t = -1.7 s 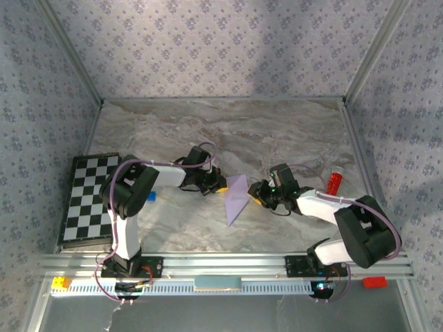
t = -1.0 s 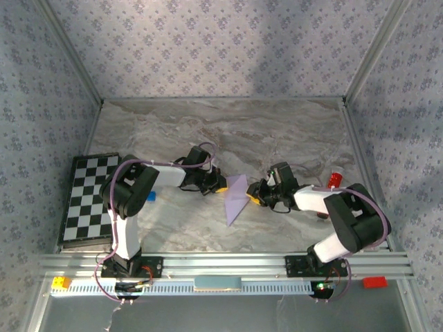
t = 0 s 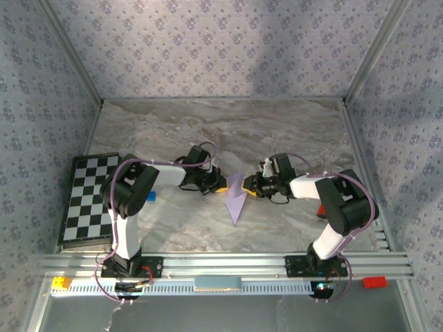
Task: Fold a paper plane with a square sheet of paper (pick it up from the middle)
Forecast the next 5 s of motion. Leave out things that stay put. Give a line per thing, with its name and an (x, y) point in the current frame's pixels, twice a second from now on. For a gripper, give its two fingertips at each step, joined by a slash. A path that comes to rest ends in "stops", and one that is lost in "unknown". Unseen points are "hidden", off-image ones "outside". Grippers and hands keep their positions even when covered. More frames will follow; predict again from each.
robot's left gripper: (227, 188)/(227, 188) (227, 188)/(227, 188) (227, 188)/(227, 188) (224, 187)/(227, 186) (227, 185)/(227, 185) (229, 191)/(229, 191) (229, 191)/(229, 191) (227, 189)/(230, 188) (230, 200)/(238, 204) (227, 205)/(235, 212) (231, 205)/(235, 209)

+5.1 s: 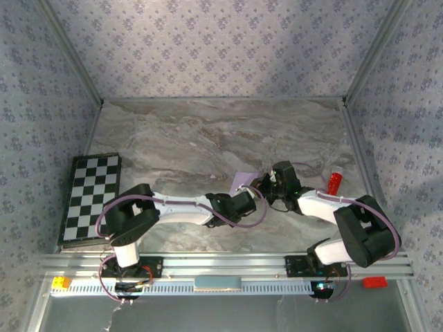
robot's left gripper: (231, 205)/(235, 209) (232, 207)/(232, 207) (234, 208)/(234, 208) (237, 206)/(237, 206) (241, 206)/(241, 206) (243, 203)/(243, 203) (243, 203)/(243, 203) (242, 203)/(242, 203) (241, 202)/(241, 202) (240, 202)/(240, 202) (236, 206)/(236, 206)
robot's right gripper: (250, 186)/(250, 186) (250, 187)/(250, 187) (262, 183)/(267, 190) (265, 188)/(270, 193) (256, 193)/(261, 196) (249, 194)/(252, 196) (246, 191)/(247, 192) (246, 188)/(247, 189) stops

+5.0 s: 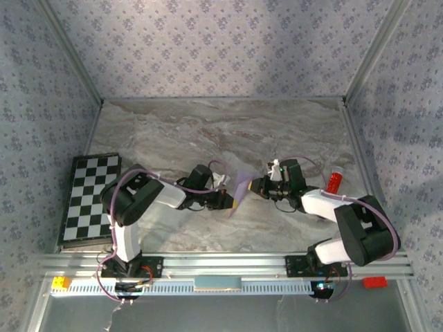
robot's right gripper: (248, 187)/(249, 188) (242, 190)/(243, 191) (236, 190)/(237, 190) stops

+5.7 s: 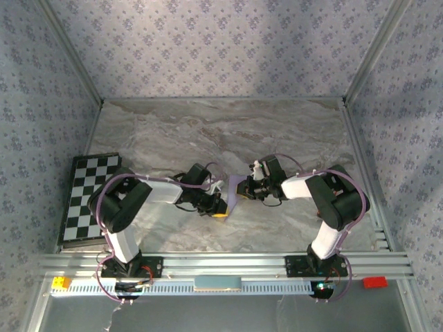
robot's left gripper: (227, 215)/(228, 214) (228, 216)/(228, 216) (227, 218)/(227, 218) (227, 219)/(228, 219) (227, 220)/(227, 220) (226, 221)/(228, 221) (224, 211)/(226, 211) (237, 202)/(238, 201) (235, 211)/(235, 211) (232, 216)/(232, 216) (226, 224)/(226, 224)

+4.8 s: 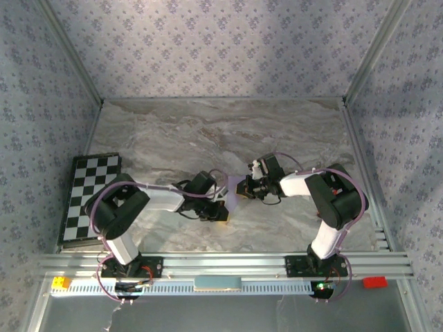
robot's left gripper: (228, 221)/(228, 221) (223, 225)/(223, 225) (236, 199)/(236, 199) (233, 204)/(233, 204) (232, 208)/(232, 208) (232, 208)/(232, 208) (231, 209)/(231, 209) (231, 209)/(231, 209) (232, 209)/(232, 209) (229, 210)/(229, 210) (238, 198)/(238, 198)
robot's right gripper: (235, 193)/(236, 193) (235, 193)/(236, 193) (235, 193)/(236, 193) (235, 193)/(236, 193) (239, 186)/(240, 186) (236, 198)/(237, 198) (242, 189)/(243, 189) (252, 179)/(252, 180) (243, 182)/(243, 182) (242, 188)/(242, 188) (242, 188)/(242, 188)

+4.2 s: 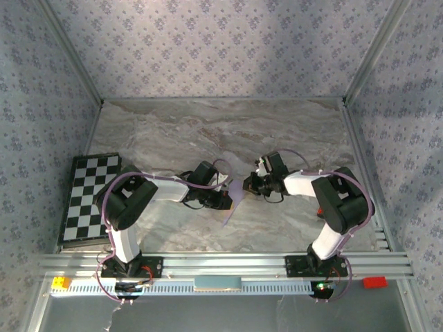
robot's left gripper: (232, 208)/(232, 208) (231, 206)/(231, 206) (240, 202)/(240, 202) (236, 208)/(236, 208) (228, 215)/(228, 215) (217, 225)/(217, 225) (212, 205)/(215, 204) (217, 201)/(221, 200) (221, 203)/(225, 202) (225, 204)/(228, 204) (224, 206)/(227, 205)
robot's right gripper: (243, 188)/(243, 188) (242, 188)/(242, 188) (242, 188)/(242, 188) (241, 188)/(242, 188) (241, 189)/(241, 189) (240, 188)/(240, 188) (241, 184)/(242, 185) (249, 191)/(251, 192) (246, 197)/(248, 198) (243, 199)/(245, 200) (240, 204)/(242, 205)

